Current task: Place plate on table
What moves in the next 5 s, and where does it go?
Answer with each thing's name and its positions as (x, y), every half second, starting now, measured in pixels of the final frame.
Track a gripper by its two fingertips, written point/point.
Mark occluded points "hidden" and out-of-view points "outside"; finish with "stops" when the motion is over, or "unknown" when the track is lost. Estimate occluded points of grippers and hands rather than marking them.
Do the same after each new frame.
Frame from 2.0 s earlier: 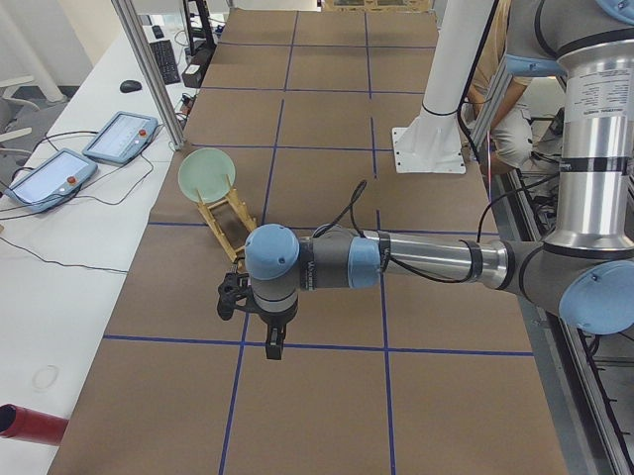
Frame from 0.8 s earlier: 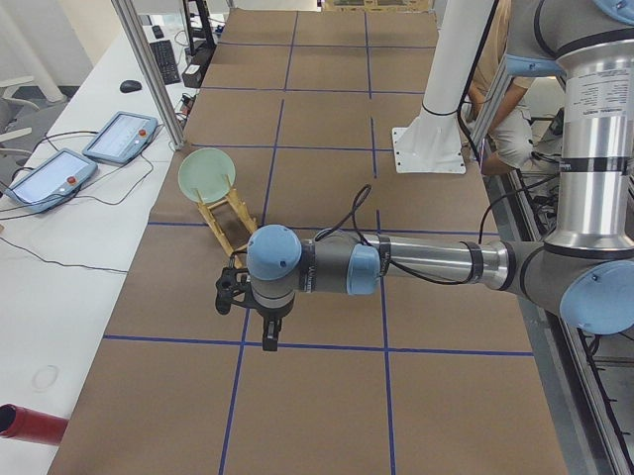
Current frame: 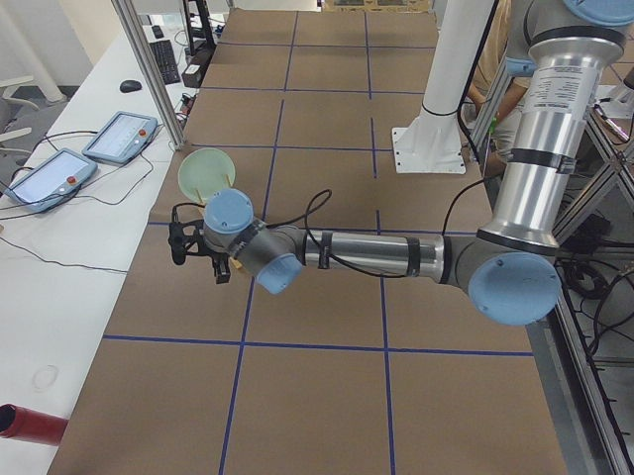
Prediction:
pale green plate: (206, 174) (206, 174) (206, 174) (206, 174) (206, 174) (206, 174) (202, 169) (194, 159) (219, 158) (262, 163) (305, 168)
robot's left gripper: (215, 264)/(211, 232) (199, 215)/(190, 185) (194, 183)/(183, 154) (199, 171)/(188, 144) (196, 168)/(186, 143) (194, 164)/(185, 144) (189, 155)/(188, 152) (184, 135)/(184, 134) (195, 100)/(195, 99) (246, 122)/(246, 122) (291, 152)/(291, 152)

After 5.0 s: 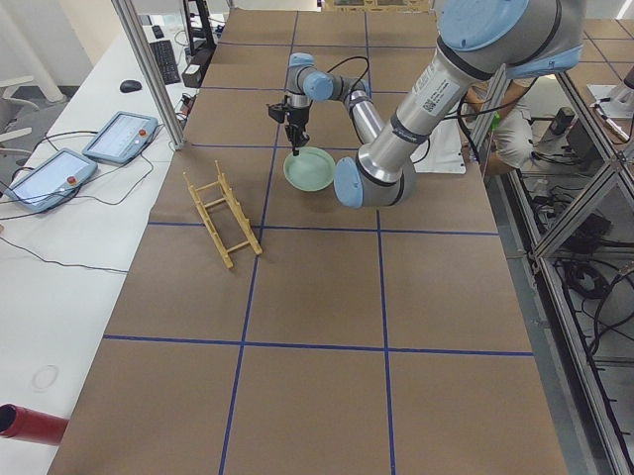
pale green plate: (309, 168) (319, 173) (328, 177) stops
robot's left gripper: (294, 155)/(294, 154) (310, 167)/(309, 167) (318, 170)/(317, 169) (305, 160)/(300, 154) (240, 156)/(239, 143) (192, 216)/(202, 193) (228, 329)/(238, 288) (255, 356)/(261, 312) (267, 351)/(273, 311) stops

